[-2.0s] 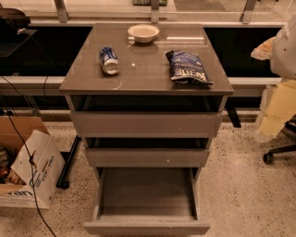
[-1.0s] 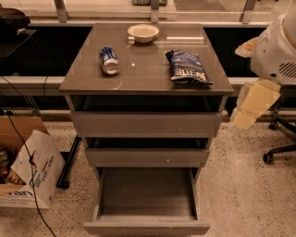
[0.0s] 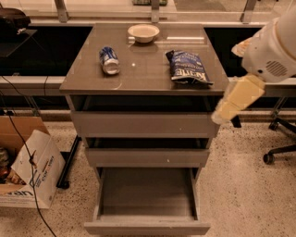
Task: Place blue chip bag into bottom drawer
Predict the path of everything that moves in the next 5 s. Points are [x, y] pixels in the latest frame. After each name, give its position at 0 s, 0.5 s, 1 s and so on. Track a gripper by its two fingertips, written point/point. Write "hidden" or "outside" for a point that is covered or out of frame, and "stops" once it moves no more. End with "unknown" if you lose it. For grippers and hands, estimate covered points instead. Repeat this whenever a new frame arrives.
blue chip bag: [187, 68] [187, 68] [187, 68] [187, 68] [187, 68] [187, 68] [188, 68] [191, 61] [184, 81] [173, 114] [167, 134]
robot gripper: [216, 119]/[233, 50] [199, 104]/[220, 47] [182, 88]/[207, 43] [170, 77]/[197, 43] [170, 78]/[195, 50] [172, 78]/[191, 57] [175, 75]/[184, 64] [183, 61]/[189, 53] [181, 80]/[185, 70] [174, 114]/[176, 101] [168, 134]/[171, 120]

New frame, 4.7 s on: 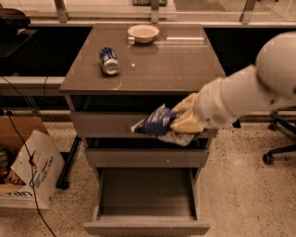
blue chip bag: [169, 125] [165, 138] [161, 150] [158, 165] [161, 179] [163, 190] [162, 192] [164, 193] [168, 196] [172, 200] [174, 203]
robot gripper: [171, 126]/[173, 112] [166, 138]/[169, 125] [162, 151]/[165, 138] [159, 165]/[162, 153] [163, 180]/[166, 169] [165, 190]/[168, 180] [163, 192]/[166, 183] [164, 193]/[168, 185] [167, 196]/[171, 188] [171, 199]/[174, 192] [172, 201]/[176, 195]

